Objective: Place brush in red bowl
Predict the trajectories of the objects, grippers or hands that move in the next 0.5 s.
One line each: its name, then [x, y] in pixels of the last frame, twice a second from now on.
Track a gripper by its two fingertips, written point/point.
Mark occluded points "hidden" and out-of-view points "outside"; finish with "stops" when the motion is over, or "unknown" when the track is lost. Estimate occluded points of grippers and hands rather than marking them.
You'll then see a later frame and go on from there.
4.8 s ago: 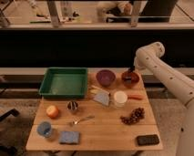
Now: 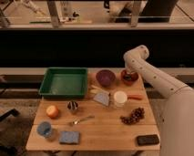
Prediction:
robot gripper: [128, 73]/[132, 73] [129, 79]/[132, 76]

